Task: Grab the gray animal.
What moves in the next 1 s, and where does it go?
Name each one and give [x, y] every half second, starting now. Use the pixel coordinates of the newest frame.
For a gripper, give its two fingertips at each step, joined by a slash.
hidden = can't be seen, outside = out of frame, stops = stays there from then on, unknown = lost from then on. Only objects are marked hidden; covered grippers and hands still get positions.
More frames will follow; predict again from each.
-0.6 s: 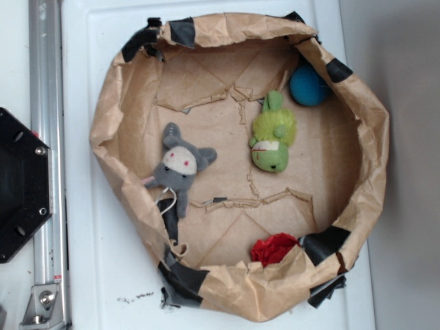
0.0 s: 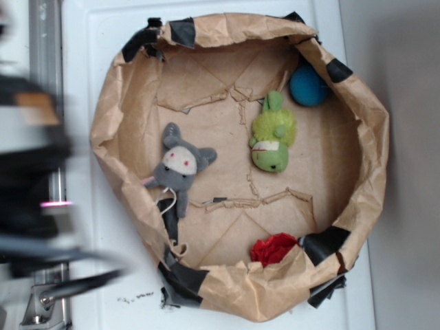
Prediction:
robot's right gripper: [15, 130]/[36, 239] [185, 123]/[235, 183] [146, 159]/[181, 208]

